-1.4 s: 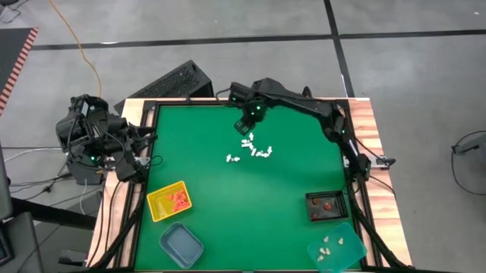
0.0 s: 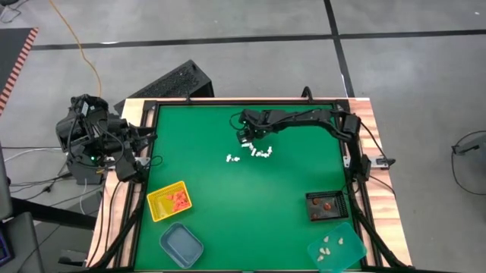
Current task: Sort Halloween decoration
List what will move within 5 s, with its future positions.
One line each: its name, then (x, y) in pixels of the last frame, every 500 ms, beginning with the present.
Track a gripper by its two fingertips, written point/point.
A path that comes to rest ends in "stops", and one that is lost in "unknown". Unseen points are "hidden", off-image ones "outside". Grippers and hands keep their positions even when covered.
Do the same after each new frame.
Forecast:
small white bone: hidden hidden hidden (204, 150) (196, 169) (178, 202) (176, 227) (185, 245) (188, 249) (188, 253) (188, 253)
robot's right gripper: (248, 137)/(255, 135) (252, 142)/(256, 140) (249, 139)/(249, 139) (219, 141)/(219, 141) (198, 171)/(198, 170) (182, 204)/(182, 204) (175, 234)/(175, 234) (188, 247)/(188, 247) (192, 250)/(191, 246) (193, 226)/(194, 220) (234, 158)/(237, 151)

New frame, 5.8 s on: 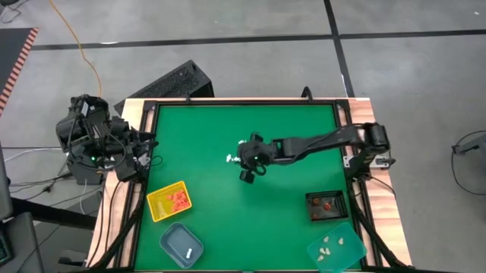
small white bone: (235, 159) hidden hidden hidden hidden hidden (194, 173) (187, 192) (186, 207) (175, 228) (179, 239)
robot's right gripper: (236, 161)/(237, 156) (234, 161)/(236, 155) (233, 162)/(234, 152) (233, 163)/(234, 154) (235, 161)/(236, 158) (227, 157)/(227, 157) (201, 168)/(201, 168) (188, 192)/(188, 192) (187, 208)/(187, 208) (177, 229)/(177, 229) (177, 245)/(177, 245)

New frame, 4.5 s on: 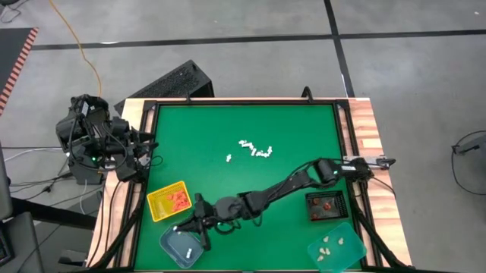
small white bone: (175, 228) (179, 239) (182, 238) (183, 234) stops
robot's right gripper: (177, 229)/(177, 229) (177, 245)/(177, 245) (182, 246)/(182, 241) (188, 227)/(189, 220) (219, 164)/(222, 157) (227, 163)/(224, 156) (233, 160)/(229, 154) (229, 163)/(226, 159) (230, 164)/(229, 161) (218, 161)/(218, 160) (182, 186)/(182, 186)

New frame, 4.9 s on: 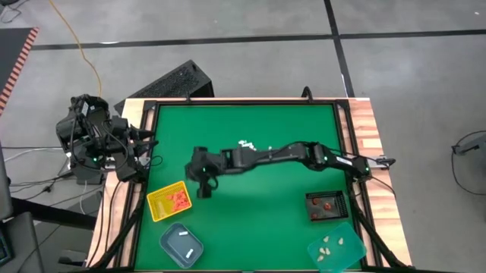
small white bone: hidden hidden (173, 236) (174, 242) hidden hidden (184, 243) stops
robot's right gripper: (188, 177)/(188, 176) (176, 218)/(176, 218) (170, 237)/(170, 237) (176, 247)/(176, 246) (179, 247)/(179, 242) (186, 224)/(185, 217) (239, 146)/(242, 140) (268, 135)/(273, 131) (273, 148)/(279, 147) (265, 152)/(271, 151) (268, 153)/(271, 152)

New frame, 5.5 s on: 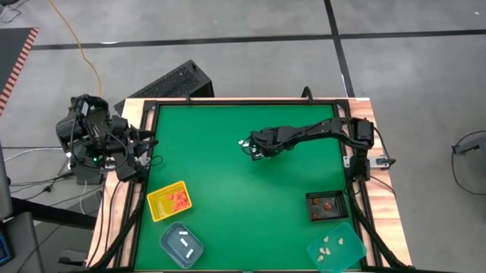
small white bone: hidden hidden (207, 193) (199, 213) (191, 232) (188, 241) stops
robot's right gripper: (267, 151)/(268, 151) (238, 151)/(238, 151) (210, 195)/(210, 195) (195, 228)/(195, 228) (189, 239)/(189, 239) (192, 246)/(191, 241) (213, 213)/(214, 207) (249, 166)/(251, 160) (266, 157)/(269, 153) (262, 154)/(264, 150) (263, 159)/(265, 155)

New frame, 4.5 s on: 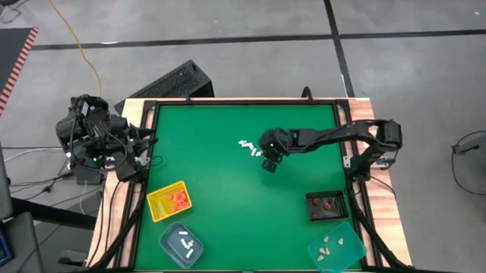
small white bone: hidden hidden hidden hidden (226, 171) (207, 200) (193, 231) (188, 243) (193, 249) (196, 253) (196, 253)
robot's right gripper: (262, 154)/(264, 150) (263, 159)/(265, 155) (267, 157)/(267, 157) (258, 154)/(258, 154) (228, 171)/(228, 171) (194, 203)/(194, 203) (186, 239)/(186, 239) (189, 246)/(188, 245) (190, 248)/(188, 242) (197, 217)/(197, 211) (245, 162)/(245, 155)

